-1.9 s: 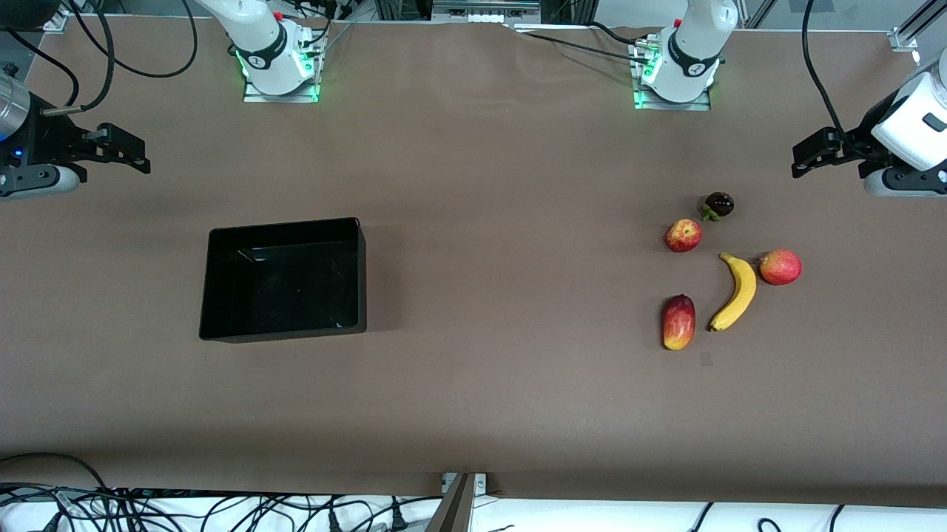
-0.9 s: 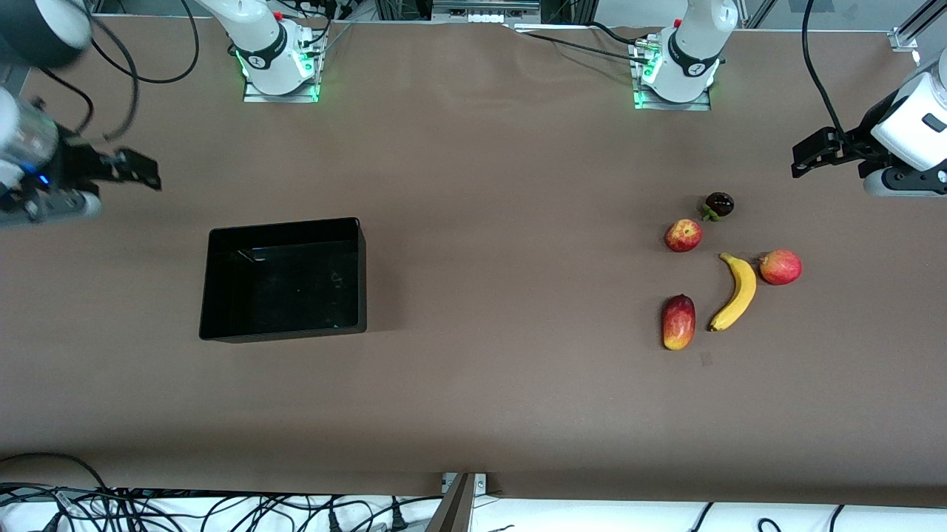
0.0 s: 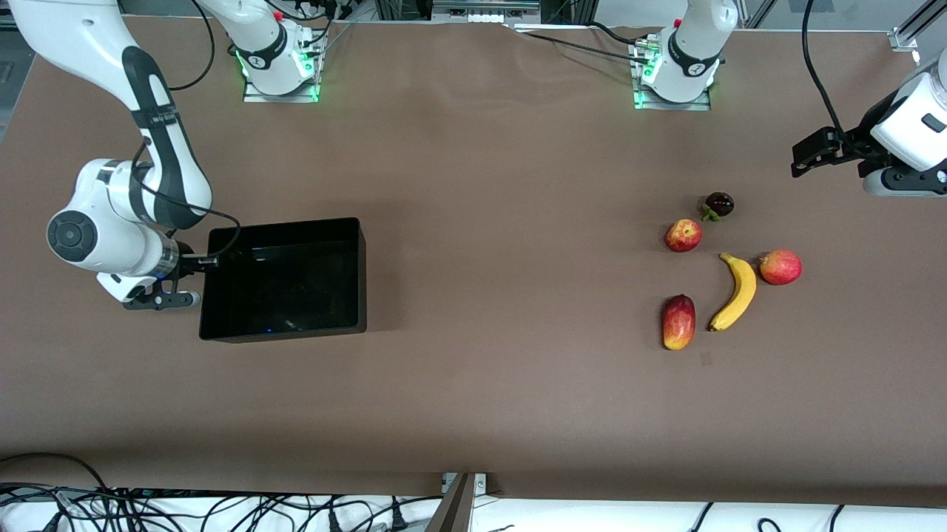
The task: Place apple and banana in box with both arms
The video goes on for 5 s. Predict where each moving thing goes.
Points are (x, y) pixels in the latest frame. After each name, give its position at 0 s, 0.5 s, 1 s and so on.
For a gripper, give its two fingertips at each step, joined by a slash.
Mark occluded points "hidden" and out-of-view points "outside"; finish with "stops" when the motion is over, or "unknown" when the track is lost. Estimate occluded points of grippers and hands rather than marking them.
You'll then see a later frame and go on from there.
black box: (284, 279) (284, 279) (310, 293) (401, 287) (498, 270) (554, 261) (560, 272) stops
red-yellow apple: (684, 235) (684, 235) (684, 235) (684, 235) (684, 235) (684, 235) (684, 235) (684, 235) (680, 235) (652, 238) (624, 241)
robot's left gripper: (795, 172)/(856, 172) (791, 174)/(852, 174) (787, 171)/(847, 172) (787, 172)/(846, 173) (787, 172)/(847, 172) (779, 158)/(837, 158) (725, 215)/(773, 217) (676, 232)/(717, 236) (663, 235)/(700, 240) (667, 238)/(693, 242) (652, 241)/(683, 245)
robot's right gripper: (190, 270)/(224, 268) (213, 272)/(220, 272) (221, 283)/(223, 283) (324, 277)/(326, 276) (429, 258)/(431, 258) (477, 246)/(479, 246) (485, 254)/(487, 254) (490, 255)/(493, 255) (449, 264)/(481, 267) (328, 263)/(378, 270) (188, 201)/(239, 205)

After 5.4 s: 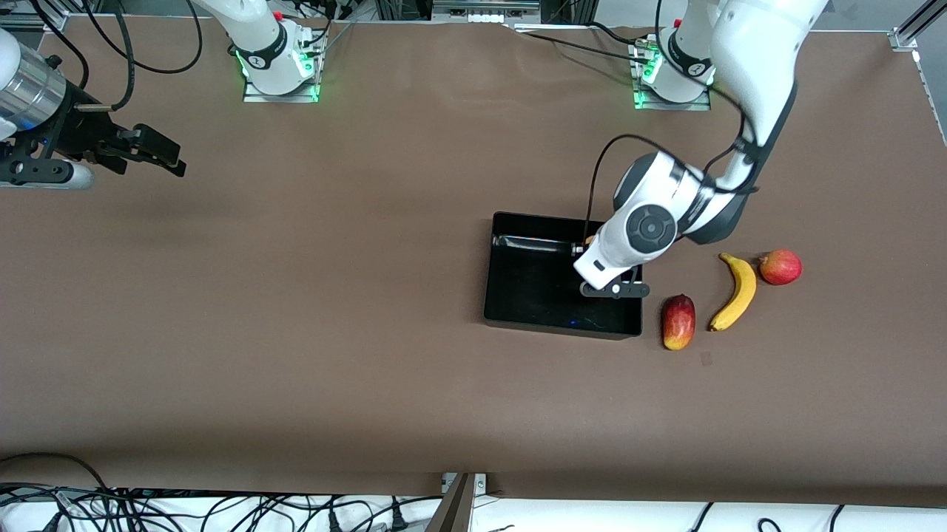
red-yellow apple: (601, 244) (595, 257) (593, 262) (593, 262) (593, 262) (593, 262) (593, 262) (593, 262) hidden hidden (593, 262)
yellow banana: (737, 291) (737, 291) (737, 291) (737, 291) (737, 291) (737, 289) (703, 262) (616, 247) (538, 265) (536, 275) (536, 275)
robot's left gripper: (580, 256)/(608, 257) (574, 267)/(609, 266) (657, 259)/(703, 263) (724, 288)/(759, 312) (719, 299)/(747, 323) (726, 307)/(737, 318) (716, 277)/(731, 287) (598, 259)/(614, 264) (536, 279)/(550, 283) (533, 278)/(568, 287) (651, 247)/(704, 249)

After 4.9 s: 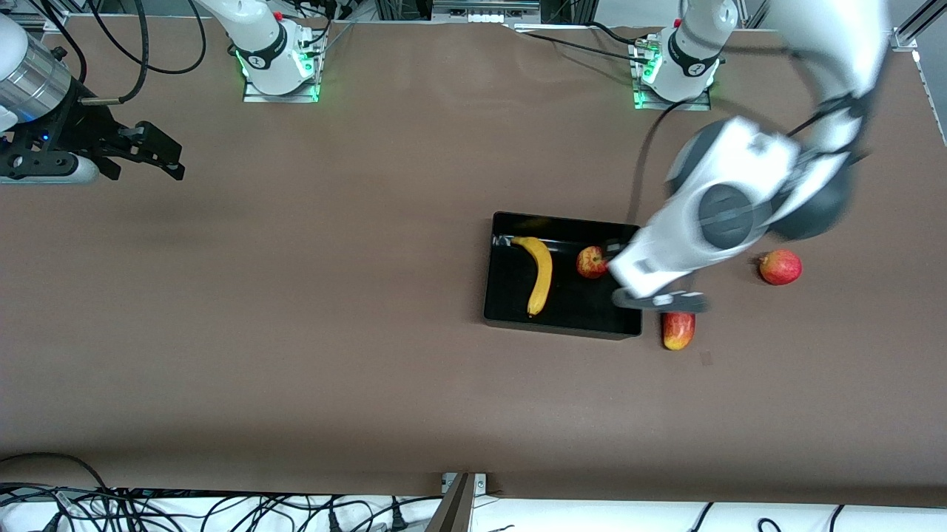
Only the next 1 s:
robot's left gripper: (617, 256)/(667, 260) (746, 224)/(804, 230) (788, 182)/(849, 185)

